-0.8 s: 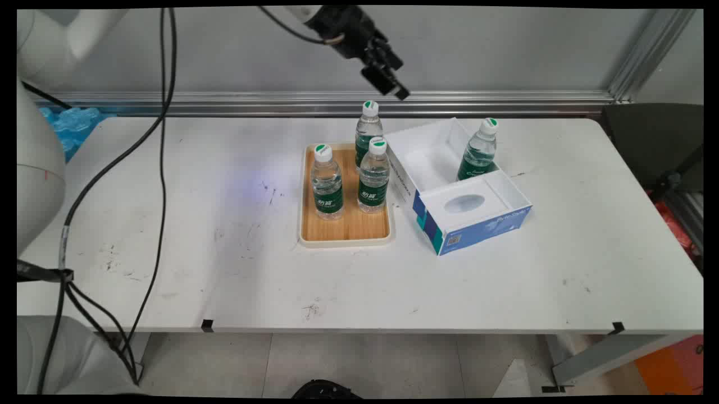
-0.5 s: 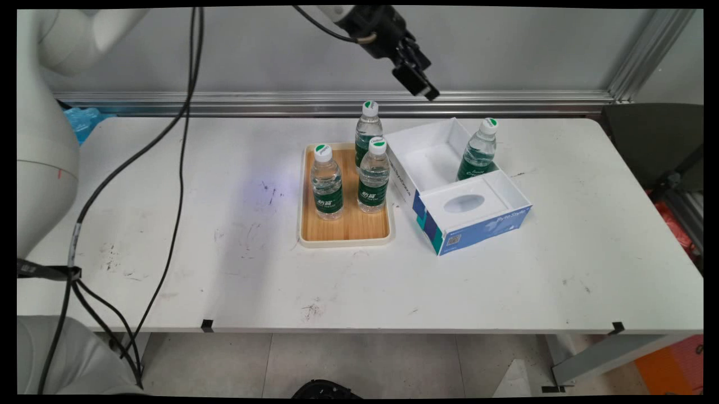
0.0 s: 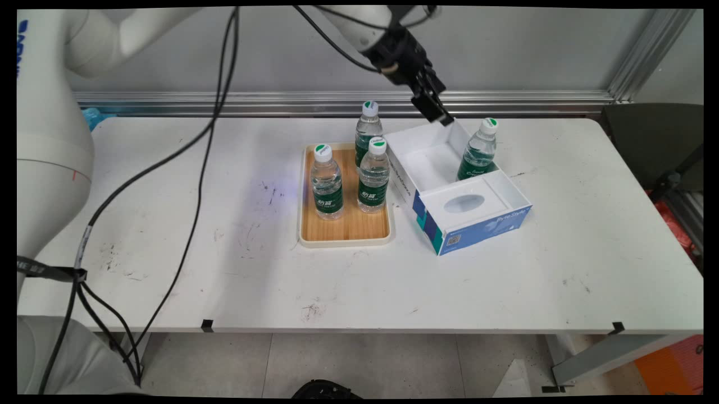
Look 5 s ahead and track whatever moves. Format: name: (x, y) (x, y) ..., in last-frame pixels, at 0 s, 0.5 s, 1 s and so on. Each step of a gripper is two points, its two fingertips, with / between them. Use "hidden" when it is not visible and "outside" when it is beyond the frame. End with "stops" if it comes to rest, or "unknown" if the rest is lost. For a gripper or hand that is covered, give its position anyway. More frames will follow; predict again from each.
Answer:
water bottle with green label: (479, 156) (479, 156) (479, 156) (479, 156) (480, 157) (475, 138) (468, 117) (436, 85) (401, 65) (366, 65) (340, 86)
black robot gripper: (447, 120)/(442, 89) (464, 142)/(457, 111) (479, 149)/(470, 118) (486, 156)/(477, 125) (489, 156)/(482, 139) (483, 136)/(477, 119) (474, 113)/(468, 97) (443, 80)/(438, 66) (407, 59)/(403, 46) (370, 60)/(369, 46) (345, 81)/(344, 67)

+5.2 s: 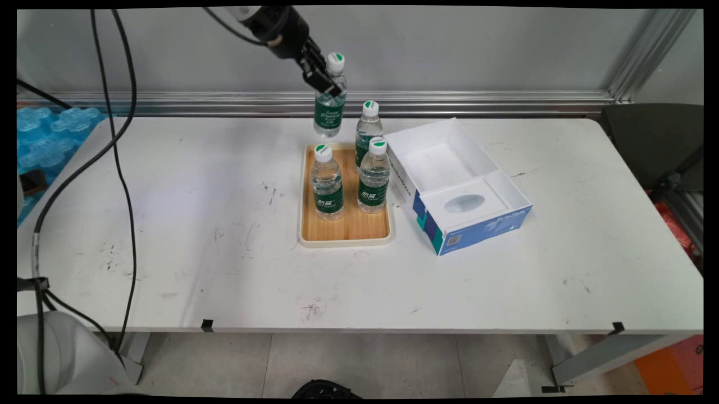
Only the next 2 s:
water bottle with green label: (330, 97) (334, 119) (336, 133) (336, 141) (335, 145)
black robot gripper: (336, 92)/(335, 77) (338, 114)/(337, 100) (339, 127)/(338, 113) (338, 137)/(337, 122) (337, 140)/(336, 126)

